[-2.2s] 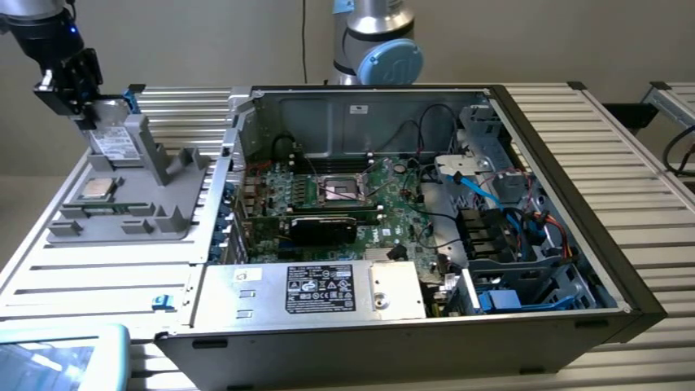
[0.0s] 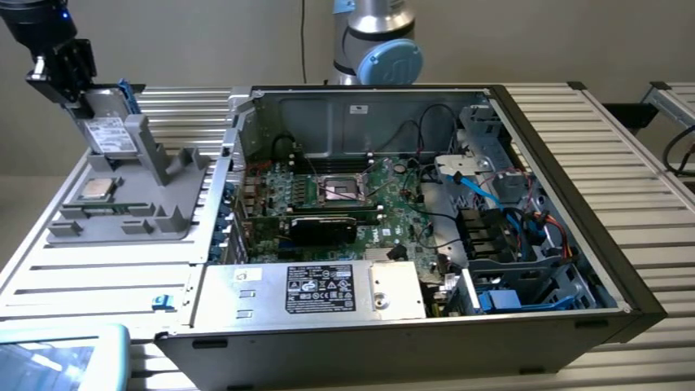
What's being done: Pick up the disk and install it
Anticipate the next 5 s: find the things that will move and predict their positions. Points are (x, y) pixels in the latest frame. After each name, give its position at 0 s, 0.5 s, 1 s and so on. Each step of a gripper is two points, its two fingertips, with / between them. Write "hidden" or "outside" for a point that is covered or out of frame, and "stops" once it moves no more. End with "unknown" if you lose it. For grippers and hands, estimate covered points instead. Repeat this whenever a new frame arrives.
hard disk in blue caddy: (109, 124) (104, 116) (100, 108) (93, 97) (87, 84) (81, 73) (77, 58) (76, 44) (79, 34) (83, 27) (88, 26)
gripper: (97, 113)/(90, 122) (93, 105)/(85, 114) (87, 97)/(80, 106) (81, 86)/(73, 95) (74, 75)/(66, 84) (67, 62)/(58, 71) (61, 48)/(52, 56) (61, 34)/(51, 42) (63, 22)/(53, 30) (67, 14)/(57, 22) (72, 11)/(61, 19)

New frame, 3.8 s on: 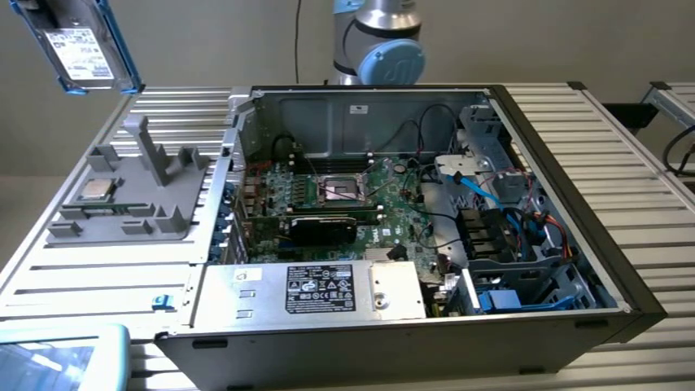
hard disk in blue caddy: (77, 37) (81, 30) (86, 26) (92, 25) (98, 24) (105, 24) (115, 25) (124, 26) (134, 27) (144, 29) (157, 30)
gripper: (62, 26)/(52, 34) (65, 17)/(55, 25) (70, 12)/(59, 20) (75, 10)/(64, 18) (80, 9)/(69, 17) (86, 9)/(76, 18) (94, 10)/(84, 19) (103, 11)/(93, 20) (112, 11)/(103, 21) (124, 12)/(115, 22) (137, 12)/(129, 23)

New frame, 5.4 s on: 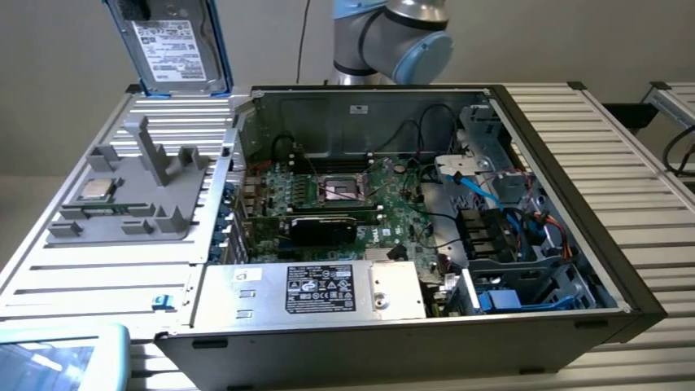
hard disk in blue caddy: (168, 32) (184, 34) (200, 37) (218, 40) (232, 43) (245, 46) (260, 50) (275, 54) (290, 58) (304, 62) (315, 63)
gripper: (149, 14)/(141, 24) (163, 16)/(156, 26) (181, 18)/(175, 29) (200, 20)/(194, 31) (216, 22)/(211, 34) (226, 27)/(222, 39) (237, 33)/(233, 45) (252, 37)/(249, 50) (271, 40)/(269, 53) (286, 41)/(285, 55) (286, 41)/(285, 55)

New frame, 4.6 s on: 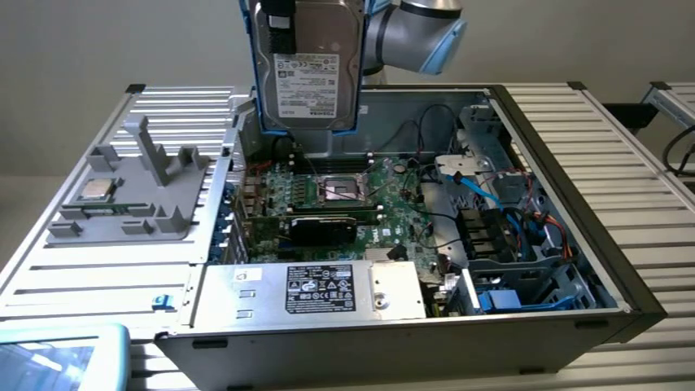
hard disk in blue caddy: (307, 63) (318, 63) (328, 64) (338, 64) (351, 66) (362, 68) (373, 72) (390, 77) (404, 83) (418, 89) (436, 91)
gripper: (286, 41)/(285, 55) (286, 41)/(285, 55) (296, 41)/(295, 54) (313, 42)/(313, 55) (329, 42)/(330, 55) (338, 45)/(340, 58) (348, 49)/(350, 62) (366, 53)/(370, 67) (375, 58)/(380, 73) (389, 63)/(394, 79) (406, 65)/(413, 81)

